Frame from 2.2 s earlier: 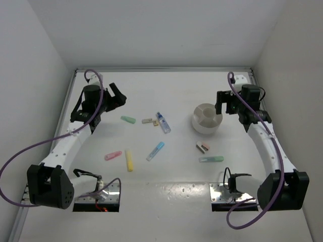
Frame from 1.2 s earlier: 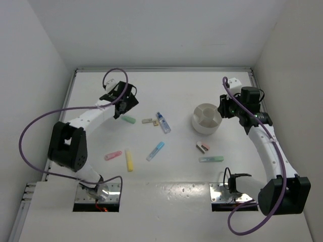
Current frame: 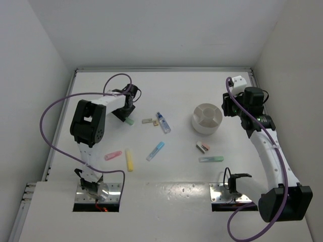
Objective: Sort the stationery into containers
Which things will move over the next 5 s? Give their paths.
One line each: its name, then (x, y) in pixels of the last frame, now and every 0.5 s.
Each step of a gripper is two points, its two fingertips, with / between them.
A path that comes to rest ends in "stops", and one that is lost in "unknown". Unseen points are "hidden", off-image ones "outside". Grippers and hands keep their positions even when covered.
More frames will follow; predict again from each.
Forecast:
short green correction tape: (128, 120) (128, 120) (128, 121) (148, 112) (175, 103) (188, 103) (200, 105) (201, 108) (198, 114) stops
robot's left gripper: (123, 120)/(128, 113) (122, 121)/(126, 116) (123, 120)/(126, 118) (141, 110)/(145, 109) (174, 97)/(178, 98) (194, 99)/(197, 100) (200, 101)/(203, 102) (201, 102)/(205, 103) (200, 103)/(201, 104) (160, 98)/(169, 95) (147, 126)/(155, 123)

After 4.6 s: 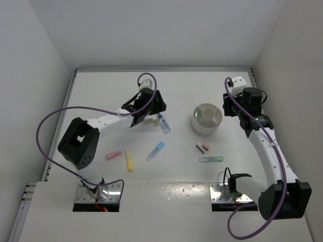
pink correction tape: (113, 155) (113, 155) (113, 155) (113, 155) (112, 157) (112, 156) (147, 130) (185, 108) (199, 107) stops
robot's left gripper: (157, 108)/(166, 106) (138, 129)/(148, 124) (111, 152)/(117, 139) (112, 163)/(116, 150) (110, 164)/(113, 154) (110, 159)/(111, 154) (148, 119)/(153, 118) (188, 106)/(191, 107) (200, 103)/(203, 104) (200, 105)/(204, 106) (199, 106)/(203, 108)

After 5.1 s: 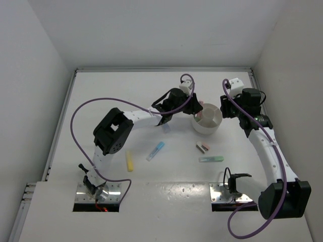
clear bottle with blue cap: (164, 123) (164, 123) (164, 123) (164, 123) (164, 123) (163, 123) (177, 117) (197, 102) (207, 96) (210, 100) (211, 101)
small tan eraser: hidden hidden (155, 123) (155, 123) (155, 128) (154, 129) hidden (154, 129) stops
robot's left gripper: (199, 107)/(203, 108) (197, 107)/(197, 107) (154, 105)/(161, 101) (156, 116)/(165, 112) (158, 124)/(167, 121) (160, 124)/(165, 123) (173, 118)/(178, 119) (199, 101)/(202, 103) (209, 96)/(212, 99) (211, 103)/(214, 104) (211, 104)/(214, 106)
robot's right gripper: (221, 108)/(230, 105) (221, 108)/(230, 105) (221, 108)/(230, 105) (221, 108)/(230, 105) (221, 108)/(230, 105) (222, 107)/(230, 104) (222, 107)/(230, 104) (223, 107)/(230, 104) (229, 106)/(229, 106) stops

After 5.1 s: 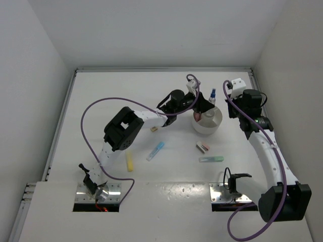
clear bottle with blue cap: (211, 102) (211, 104) (209, 110) (209, 113) stops
grey rectangular eraser: hidden hidden hidden hidden (147, 120) (147, 120) (148, 120) (151, 118) (163, 109) (189, 91) (202, 98)
robot's left gripper: (212, 104)/(214, 106) (211, 106)/(214, 108) (210, 105)/(214, 108) (203, 96)/(208, 99) (177, 90)/(177, 90) (138, 112)/(146, 102) (142, 124)/(147, 116) (148, 119)/(149, 116) (153, 110)/(155, 108) (189, 86)/(191, 86) (203, 93)/(205, 94)

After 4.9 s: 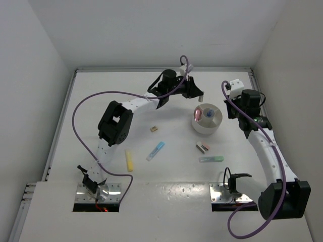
grey rectangular eraser: (201, 97) (205, 100) (206, 101) hidden hidden hidden hidden hidden hidden hidden hidden
robot's left gripper: (202, 92)/(203, 93) (206, 96)/(208, 97) (207, 98)/(208, 98) (206, 98)/(210, 100) (195, 89)/(195, 89) (152, 121)/(158, 117) (152, 127)/(158, 122) (152, 127)/(159, 122) (152, 130)/(159, 125) stops
robot's right gripper: (228, 107)/(229, 107) (228, 107)/(229, 107) (228, 108)/(229, 107) (227, 108)/(230, 107) (220, 112)/(224, 110) (206, 136)/(213, 124) (206, 140)/(213, 128) stops

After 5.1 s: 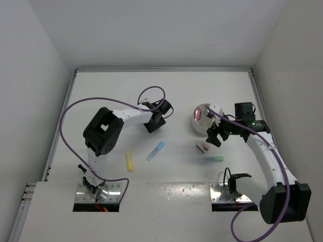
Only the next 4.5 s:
robot's left gripper: (152, 130)/(159, 126) (150, 131)/(157, 127) (149, 129)/(154, 126) (160, 116)/(166, 114) (194, 91)/(199, 91) (200, 102)/(205, 102) (204, 106)/(208, 106) (205, 104)/(209, 104) stops
robot's right gripper: (206, 140)/(213, 127) (206, 140)/(213, 126) (206, 140)/(212, 127) (209, 134)/(209, 134) (216, 124)/(216, 123) stops

